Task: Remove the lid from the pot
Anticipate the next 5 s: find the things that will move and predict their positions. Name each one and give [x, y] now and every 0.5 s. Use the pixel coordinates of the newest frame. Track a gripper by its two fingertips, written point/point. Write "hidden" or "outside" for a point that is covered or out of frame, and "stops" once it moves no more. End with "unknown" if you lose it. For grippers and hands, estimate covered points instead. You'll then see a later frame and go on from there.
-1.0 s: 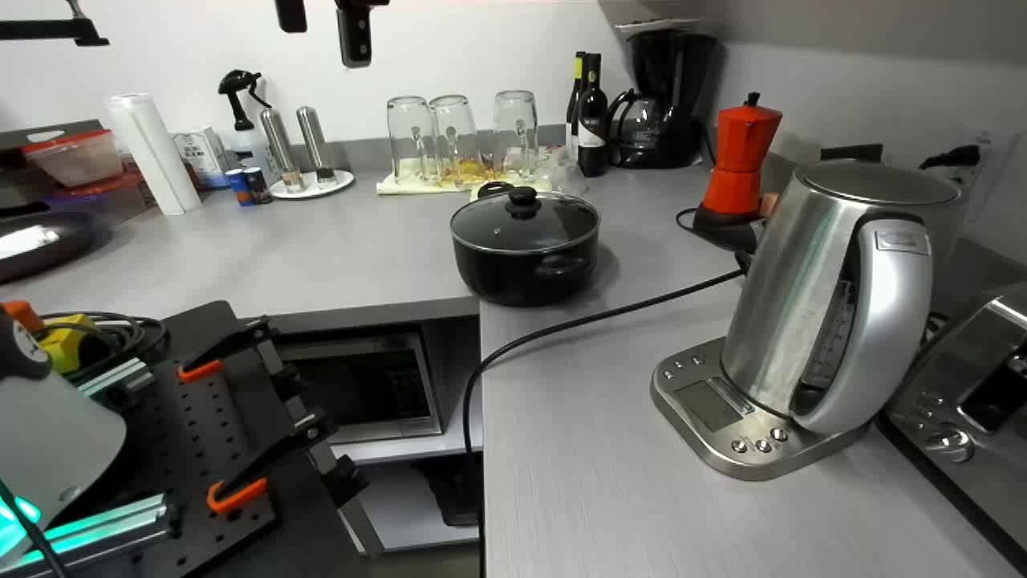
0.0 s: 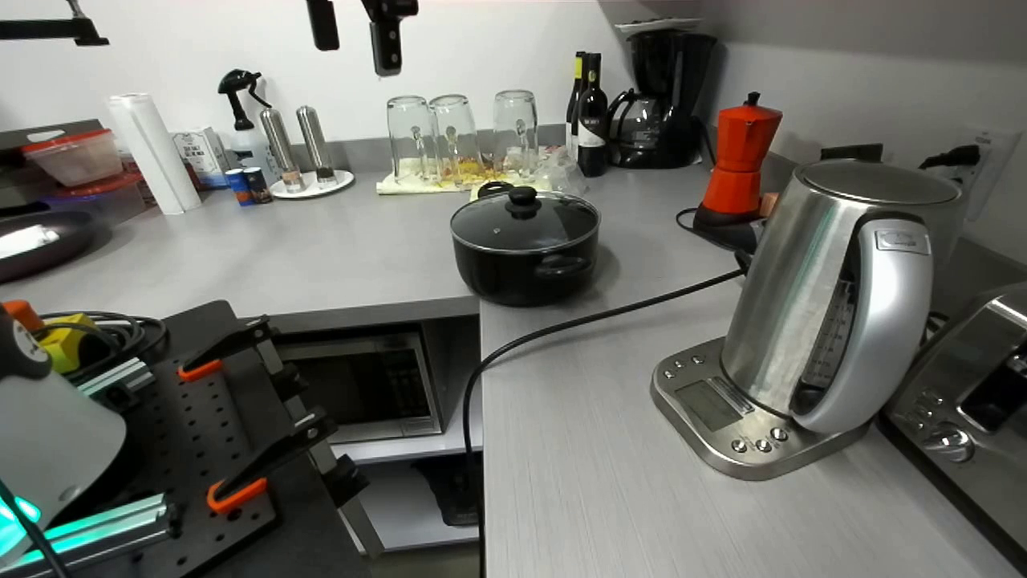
glass pot lid with black knob: [525, 220] [525, 220] [525, 220] [525, 220] [525, 220] [525, 220] [525, 220] [522, 212] [519, 200] [513, 190] [456, 197]
gripper: [391, 80]/[335, 58] [448, 93]/[397, 84] [506, 109]/[457, 106] [538, 139]/[491, 134] [543, 169]/[498, 162] [540, 192]/[497, 183] [540, 199]/[496, 189] [532, 202]/[505, 196] [531, 199]/[508, 194] [521, 165]/[496, 163] [460, 162]/[434, 162]

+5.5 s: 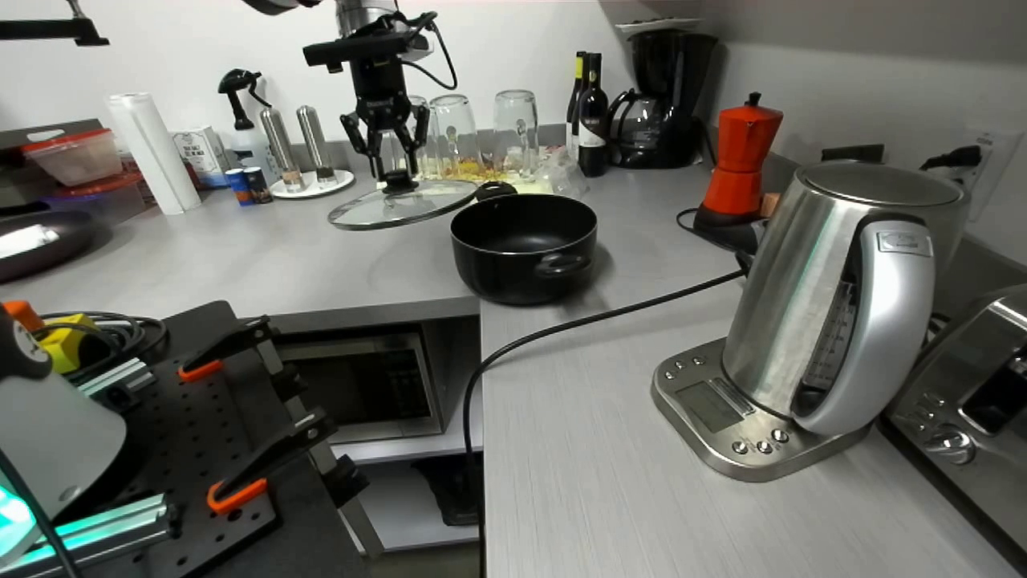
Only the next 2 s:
glass pot lid with black knob: [403, 204] [371, 218] [354, 233] [359, 248] [362, 261]
gripper: [412, 178]/[385, 181] [379, 191]/[352, 196] [363, 208]/[336, 213] [373, 232]/[347, 237] [374, 244]/[349, 248]

